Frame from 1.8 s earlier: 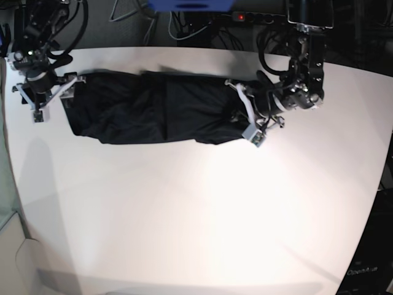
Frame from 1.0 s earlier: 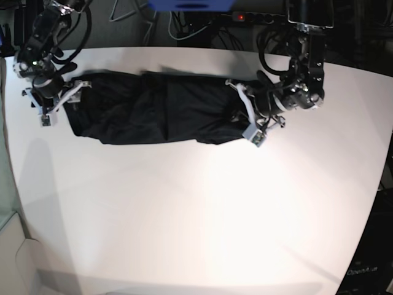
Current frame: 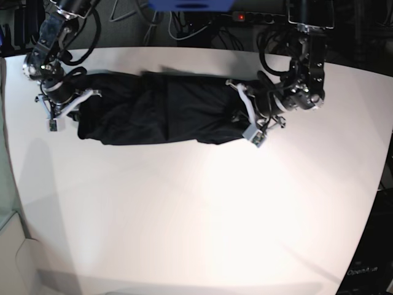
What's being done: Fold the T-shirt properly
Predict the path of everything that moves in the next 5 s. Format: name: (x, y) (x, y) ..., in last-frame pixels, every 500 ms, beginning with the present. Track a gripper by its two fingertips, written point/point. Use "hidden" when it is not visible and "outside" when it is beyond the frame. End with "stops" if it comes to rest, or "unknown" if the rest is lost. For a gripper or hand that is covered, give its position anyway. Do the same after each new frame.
black T-shirt: (165, 109) (165, 112) (169, 113) (175, 113) (181, 113) (192, 115) (200, 119) (202, 121) (198, 121) (194, 121) (192, 121)
robot's left gripper: (232, 115)/(232, 115) (235, 118)/(235, 117) (223, 129)/(223, 128) (256, 135)/(256, 135) (276, 122)/(276, 122) (264, 118)/(264, 118) (255, 118)/(255, 118) (251, 116)/(251, 116) (249, 114)/(249, 114) stops
robot's right gripper: (88, 116)/(86, 116) (75, 126)/(73, 126) (74, 125)/(72, 126) (81, 125)/(79, 125) (104, 135)/(102, 136) (151, 140)/(150, 141) (221, 140)/(220, 142) (245, 140)/(243, 142) (251, 144)/(244, 151) (225, 158)/(212, 170) (193, 122)/(179, 133)

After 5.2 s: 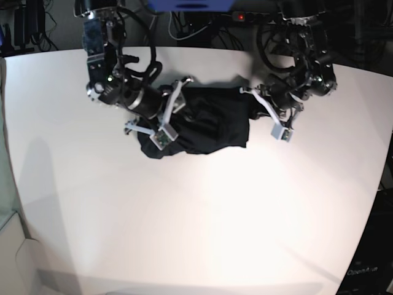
black T-shirt: (192, 121) (192, 121) (192, 121) (193, 121) (193, 121) (193, 120) (193, 120) (193, 120) (196, 120) (213, 123) (222, 125)
robot's left gripper: (249, 113)/(249, 113) (249, 113)/(248, 113) (248, 114)/(248, 114) (247, 113)/(247, 113) (253, 113)/(253, 113) (291, 112)/(290, 112) (293, 109)/(293, 109) (293, 109)/(293, 109) (292, 109)/(292, 109) (278, 113)/(278, 113) (267, 115)/(267, 115)
robot's right gripper: (196, 118)/(182, 129) (209, 103)/(196, 115) (219, 96)/(217, 99) (240, 106)/(239, 107) (254, 105)/(253, 106) (238, 110)/(226, 123) (230, 141)/(214, 159) (216, 137)/(201, 154) (215, 144)/(214, 146) (244, 149)/(243, 150) (260, 138)/(259, 140)

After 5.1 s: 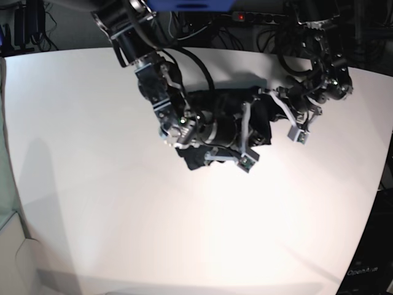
black T-shirt: (222, 125) (232, 125) (232, 125) (227, 123) (225, 122) (225, 122) (225, 122) (226, 124) (226, 125) (230, 128) (233, 130)
robot's left gripper: (267, 115)/(267, 115) (267, 115)/(267, 115) (267, 115)/(267, 115) (290, 108)/(290, 108) (298, 108)/(298, 108) (301, 121)/(301, 121) (265, 136)/(265, 136) (250, 135)/(250, 135) (253, 146)/(253, 146) (257, 149)/(257, 149) (257, 163)/(257, 163)
robot's right gripper: (262, 137)/(262, 138) (285, 144)/(284, 145) (284, 144)/(282, 146) (291, 135)/(281, 146) (228, 157)/(217, 167) (212, 153)/(204, 160) (210, 146)/(205, 150) (205, 140)/(201, 144) (182, 133)/(178, 137) (188, 143)/(184, 147) (159, 134)/(154, 137)

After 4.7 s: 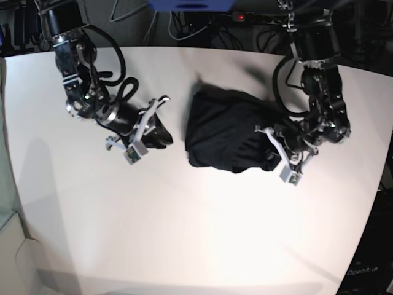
black T-shirt: (233, 130) (233, 130) (231, 138) (209, 143) (178, 144) (170, 142) (157, 136) stops
robot's left gripper: (262, 152)/(262, 152) (267, 134)/(267, 133) (276, 116)/(276, 116) (235, 177)/(235, 177) (217, 179)/(217, 179) (212, 152)/(212, 152) (195, 112)/(195, 112) (224, 130)/(224, 130) (310, 65)/(310, 65) (246, 10)/(246, 10) (251, 33)/(251, 33)
robot's right gripper: (174, 142)/(169, 145) (153, 132)/(149, 135) (155, 132)/(150, 136) (159, 102)/(155, 105) (155, 102)/(150, 105) (121, 124)/(116, 127) (125, 116)/(120, 118) (100, 128)/(95, 130) (44, 67)/(43, 67) (85, 9)/(85, 9) (109, 7)/(108, 7)

